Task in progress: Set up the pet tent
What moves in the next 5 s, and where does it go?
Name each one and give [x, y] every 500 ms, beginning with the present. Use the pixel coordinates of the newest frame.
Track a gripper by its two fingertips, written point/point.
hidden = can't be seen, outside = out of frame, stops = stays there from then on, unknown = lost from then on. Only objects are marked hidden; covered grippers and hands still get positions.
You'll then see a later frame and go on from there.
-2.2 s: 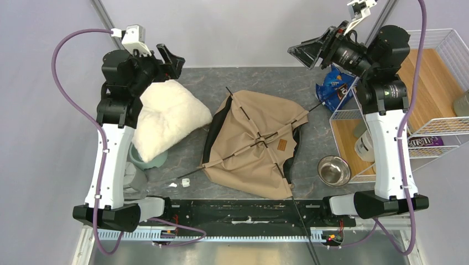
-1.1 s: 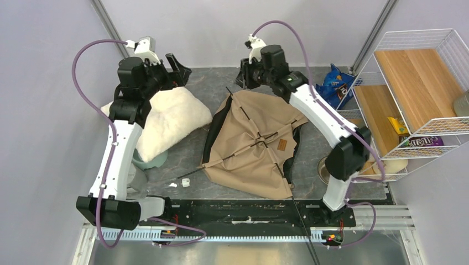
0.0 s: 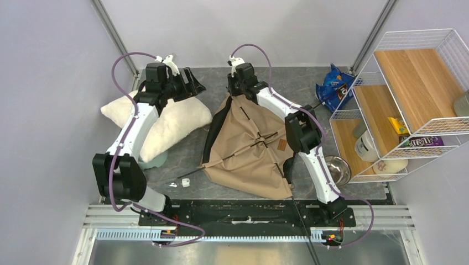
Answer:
tan fabric pet tent with black poles: [254, 143] [254, 143] [254, 144] [254, 147] [256, 150] stops
robot's left gripper: [191, 93]/[205, 89] [194, 95]/[207, 90] [195, 96]/[207, 91] [208, 100]/[217, 96] [223, 101]/[230, 99] [228, 108]/[235, 106] [232, 107]/[232, 107] [230, 106]/[230, 106] [226, 105]/[226, 105] stops
robot's right gripper: [229, 90]/[231, 90] [230, 95]/[231, 95] [229, 95]/[231, 94] [235, 100]/[235, 100] [237, 97]/[237, 97] [238, 99]/[238, 99] [238, 101]/[238, 101] [240, 102]/[240, 102] [240, 109]/[240, 109] stops

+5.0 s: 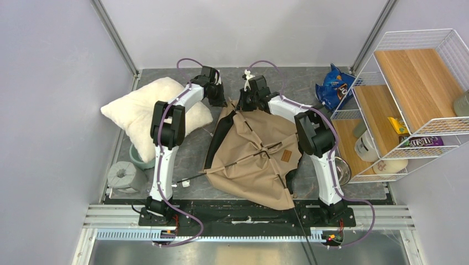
tan fabric pet tent with black poles: [256, 152] [255, 151] [254, 150] [254, 150] [254, 150] [254, 150] [254, 150] [253, 149] [251, 135] [249, 121] [251, 113]
white fluffy cushion: [156, 117] [156, 117] [156, 117] [156, 117] [156, 117] [156, 117] [156, 117] [156, 117] [155, 116] [154, 113] [153, 105]
robot's left gripper: [226, 106]/[226, 106] [226, 106]/[226, 106] [227, 106]/[227, 106] [226, 106]/[226, 106] [226, 106]/[226, 106] [226, 106]/[226, 106] [226, 106]/[226, 106] [225, 102]/[227, 101] [216, 84]/[229, 81] [211, 68]/[225, 66] [209, 71]/[224, 68]
robot's right gripper: [236, 110]/[236, 110] [235, 107]/[235, 107] [232, 104]/[232, 104] [230, 102]/[231, 103] [232, 98]/[244, 98] [243, 123]/[252, 122] [245, 127]/[245, 127] [244, 123]/[244, 123] [242, 108]/[242, 108] [250, 92]/[250, 92] [250, 85]/[250, 85]

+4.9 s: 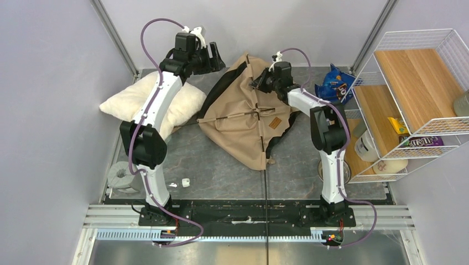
tan fabric pet tent with black poles: [251, 111] [254, 119] [254, 119] [254, 119] [254, 119] [253, 118] [251, 111] [249, 103] [247, 95] [243, 81] [243, 77]
robot's left gripper: [210, 69]/[225, 66] [205, 73]/[220, 70] [199, 73]/[217, 70] [196, 85]/[212, 81] [193, 89]/[210, 85] [192, 89]/[209, 85] [192, 89]/[208, 85] [189, 86]/[206, 81] [196, 84]/[212, 80] [217, 75]/[229, 72] [233, 80]/[241, 78]
robot's right gripper: [251, 85]/[251, 85] [251, 85]/[261, 89] [258, 117]/[273, 118] [262, 177]/[275, 175] [264, 186]/[268, 186] [266, 181]/[266, 181] [268, 170]/[268, 170] [269, 152]/[270, 152] [260, 134]/[260, 134] [244, 114]/[244, 114] [239, 109]/[239, 109]

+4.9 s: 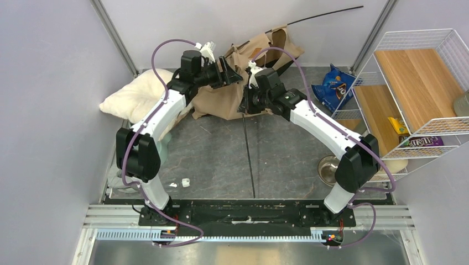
tan fabric pet tent with black poles: [243, 77] [243, 76] [245, 78] [245, 77] [245, 75] [245, 74] [244, 66] [253, 64] [247, 60] [242, 56] [240, 53]
robot's left gripper: [232, 81]/[242, 78] [241, 75]/[241, 75] [247, 77]/[247, 77] [247, 73]/[247, 73] [247, 71]/[247, 71] [245, 63]/[251, 60] [239, 55]/[249, 51] [221, 59]/[236, 57] [227, 90]/[239, 86] [237, 86]/[247, 80] [248, 83]/[254, 74]
robot's right gripper: [239, 110]/[239, 109] [238, 109]/[239, 109] [248, 132]/[255, 130] [262, 154]/[267, 152] [270, 163]/[270, 163] [268, 156]/[268, 156] [260, 138]/[260, 138] [254, 130]/[254, 130] [249, 121]/[249, 121] [239, 106]/[239, 106] [234, 101]/[234, 101]

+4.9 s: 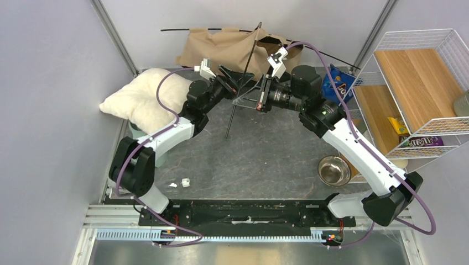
robot's left gripper: [246, 82]/[253, 74] [251, 76]/[255, 70] [253, 71]/[253, 71] [251, 79]/[251, 79] [248, 95]/[248, 95] [243, 103]/[243, 103] [240, 106]/[240, 106] [239, 109]/[239, 109] stops
robot's right gripper: [234, 102]/[234, 102] [232, 98]/[232, 98] [232, 99]/[232, 99] [242, 112]/[242, 112] [248, 114]/[248, 114] [250, 105]/[250, 105] [246, 92]/[246, 92] [246, 89]/[246, 89] [244, 88]/[244, 88] [242, 87]/[242, 87] [243, 82]/[247, 85]

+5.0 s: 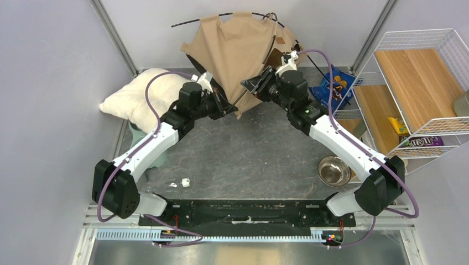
robot's right gripper: [243, 82]/[247, 85] [234, 97]/[238, 99] [234, 101]/[234, 101] [238, 103]/[238, 103] [242, 101]/[242, 101] [249, 104]/[249, 104] [248, 100]/[248, 100] [248, 96]/[248, 96] stops

